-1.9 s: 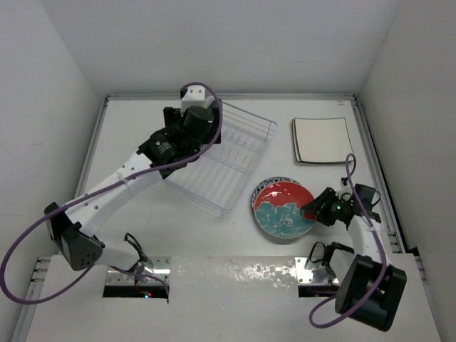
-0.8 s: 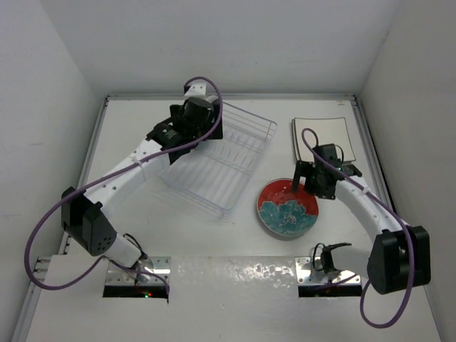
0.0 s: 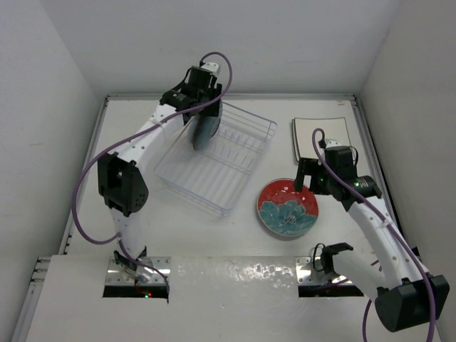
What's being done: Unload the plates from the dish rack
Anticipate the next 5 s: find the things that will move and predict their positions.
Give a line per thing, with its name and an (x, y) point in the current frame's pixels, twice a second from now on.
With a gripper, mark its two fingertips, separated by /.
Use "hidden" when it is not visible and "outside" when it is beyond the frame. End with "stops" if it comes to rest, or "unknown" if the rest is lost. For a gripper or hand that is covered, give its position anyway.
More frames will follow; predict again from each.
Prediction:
dark teal plate: (207, 125) (208, 125) (210, 120) (237, 124) (257, 143) (261, 159) (269, 167) (291, 175) (292, 195) (292, 205) (289, 206)
robot's left gripper: (205, 107)/(214, 109) (210, 113)/(212, 113) (215, 107)/(216, 107) (231, 104)/(231, 104) (280, 163)/(280, 163) (271, 179)/(271, 179) (271, 186)/(272, 189) (264, 172)/(271, 198) (176, 98)/(209, 102) (174, 112)/(203, 114) (161, 113)/(188, 112)
robot's right gripper: (295, 184)/(320, 186) (294, 187)/(318, 189) (291, 187)/(315, 189) (300, 167)/(325, 173) (310, 113)/(334, 126) (286, 152)/(308, 160) (285, 159)/(285, 159) (322, 168)/(322, 168) (307, 198)/(308, 198) (306, 203)/(316, 208) (301, 198)/(319, 205)

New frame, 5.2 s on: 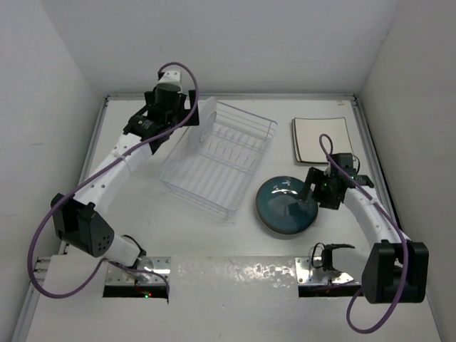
red plate with teal flower: (202, 123) (202, 123) (201, 124) (199, 121) (209, 108) (243, 131) (250, 152) (257, 159) (272, 166) (299, 173) (295, 194)
robot's left gripper: (164, 113)/(191, 112) (181, 107)/(203, 108) (200, 112)/(204, 112) (203, 111)/(203, 111) (203, 89)/(203, 89) (263, 149)/(263, 149) (262, 182)/(262, 182) (263, 186)/(263, 186) (275, 181)/(275, 192) (247, 190)/(248, 213) (189, 140)/(217, 150)
robot's right gripper: (300, 197)/(318, 204) (309, 178)/(333, 187) (304, 181)/(327, 188) (302, 182)/(325, 188) (302, 174)/(324, 183) (316, 134)/(338, 145) (292, 144)/(308, 154) (286, 154)/(292, 158) (288, 163)/(288, 163) (319, 173)/(319, 173) (310, 196)/(310, 197)

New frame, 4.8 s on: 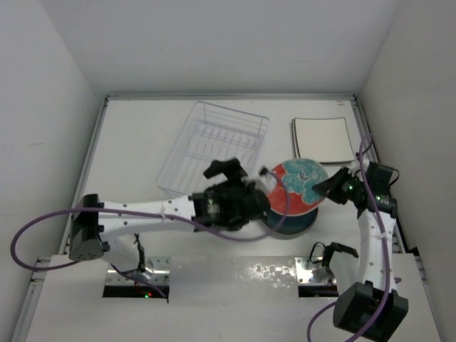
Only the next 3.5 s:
red plate with teal flower: (297, 187) (291, 204) (294, 204) (289, 204) stops
robot's left gripper: (214, 160)/(231, 180) (177, 143)/(208, 149) (173, 152)/(204, 158) (171, 157)/(201, 162) (173, 159)/(203, 164) (142, 141)/(169, 133) (91, 165)/(118, 150) (102, 174)/(130, 162)
robot's right gripper: (314, 186)/(314, 186) (307, 201)/(309, 203) (304, 199)/(316, 207) (300, 196)/(323, 206) (296, 193)/(319, 201) (330, 164)/(360, 169) (343, 185)/(376, 188) (339, 189)/(371, 192)

